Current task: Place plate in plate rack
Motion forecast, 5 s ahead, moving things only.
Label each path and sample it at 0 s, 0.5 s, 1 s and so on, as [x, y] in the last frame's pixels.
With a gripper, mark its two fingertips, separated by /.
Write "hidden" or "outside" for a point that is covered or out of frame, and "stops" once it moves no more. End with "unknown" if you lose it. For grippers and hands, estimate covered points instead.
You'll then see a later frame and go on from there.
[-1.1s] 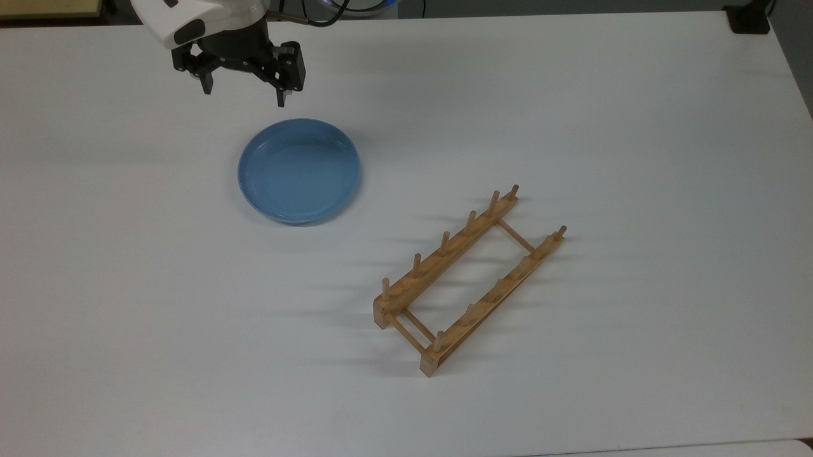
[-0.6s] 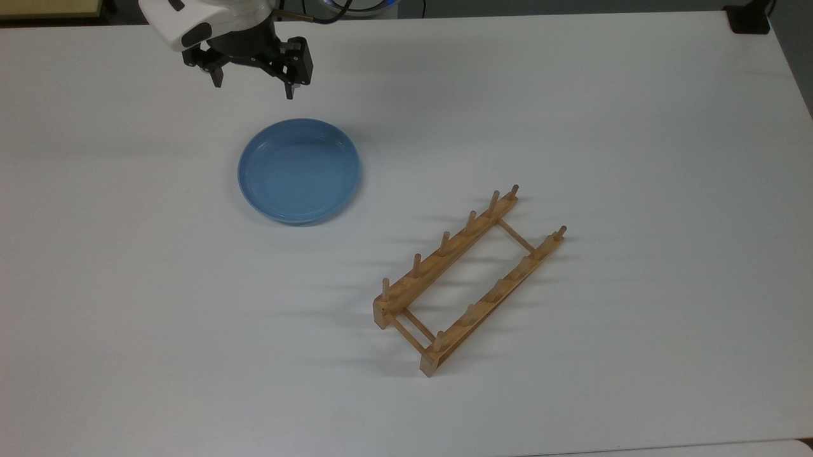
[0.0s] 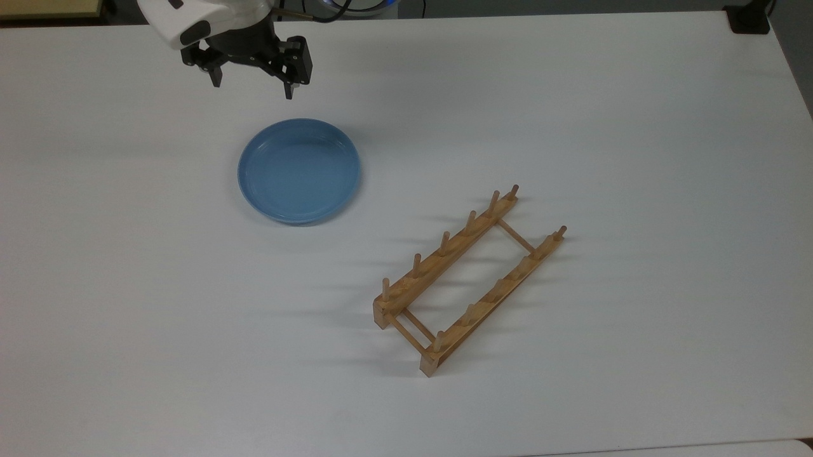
blue plate: [299, 171] [299, 171] [299, 171] [299, 171] [299, 171] [300, 166] [291, 170] [278, 162] [332, 196] [404, 222] [435, 245]
gripper: [222, 82]/[287, 93] [209, 101]/[283, 111] [244, 144]/[306, 146] [193, 153]/[251, 143] [231, 174]/[261, 167] [245, 174]/[248, 173] [230, 174]/[233, 174] [194, 151]/[198, 150] [243, 157]/[247, 158] [333, 171]/[337, 172] [375, 197]/[379, 198]

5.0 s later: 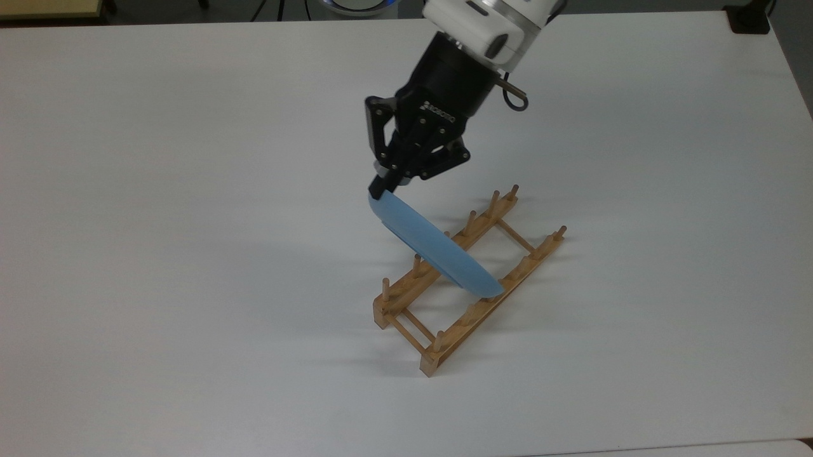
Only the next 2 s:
blue plate: [434, 245] [444, 253] [450, 258] stops
gripper: [374, 196]/[377, 198] [396, 210]/[401, 212] [394, 204]/[436, 222] [403, 179]/[474, 191] [298, 85]/[365, 100]

